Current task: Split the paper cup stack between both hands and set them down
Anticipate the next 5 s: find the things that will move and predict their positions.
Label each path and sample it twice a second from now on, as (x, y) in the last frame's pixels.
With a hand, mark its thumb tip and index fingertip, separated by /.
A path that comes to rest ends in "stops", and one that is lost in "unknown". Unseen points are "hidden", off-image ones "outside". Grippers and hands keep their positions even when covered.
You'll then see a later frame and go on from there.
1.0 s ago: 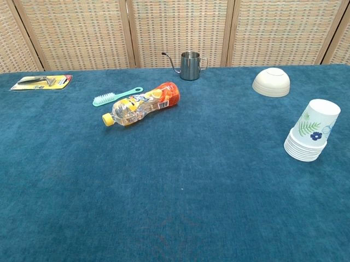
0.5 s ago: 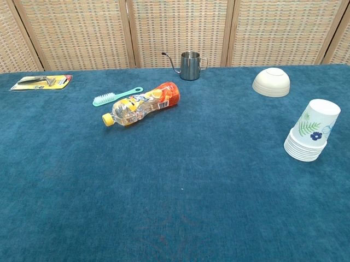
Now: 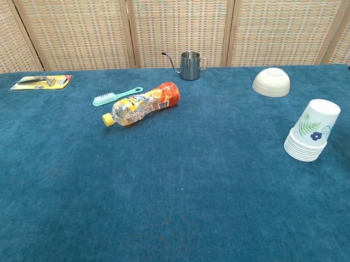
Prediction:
outer stack of floral paper cups: (314, 127) (314, 127) (314, 127) (316, 125) (308, 106) (274, 71) (226, 60) (213, 51) (208, 54) (209, 56) (213, 56)
inner stack of floral paper cups: (310, 134) (310, 134) (310, 134) (310, 133) (301, 113) (265, 79) (216, 65) (202, 55) (196, 57) stops
left robot hand: outside outside outside outside outside outside (48, 55)/(51, 3) (118, 60)/(133, 17) (158, 49)/(169, 25) (170, 45)/(174, 34) (172, 41)/(176, 35)
right robot hand: outside (347, 122)/(326, 79) (336, 135)/(305, 97) (321, 136)/(302, 113) (310, 115)/(297, 92) (276, 76)/(271, 55) (226, 55)/(233, 41) (213, 41)/(220, 38) (207, 43)/(216, 41) (208, 45)/(217, 43) (213, 47)/(220, 44)

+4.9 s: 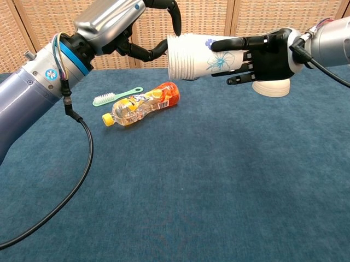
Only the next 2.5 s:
outer stack of floral paper cups: (211, 56) (221, 55) (238, 65) (252, 90) (252, 115) (270, 133)
inner stack of floral paper cups: (199, 56) (184, 54) (134, 59) (94, 94) (83, 124) (89, 127)
left robot hand: (174, 41)/(178, 35) (163, 37)/(167, 32) (133, 32)/(142, 34) (97, 69)/(106, 74) (88, 106)/(97, 106) outside
right robot hand: (211, 47)/(218, 44) (220, 45)/(227, 43) (238, 56)/(244, 54) (252, 84)/(257, 77) (260, 106)/(252, 92) (299, 90)/(287, 47)

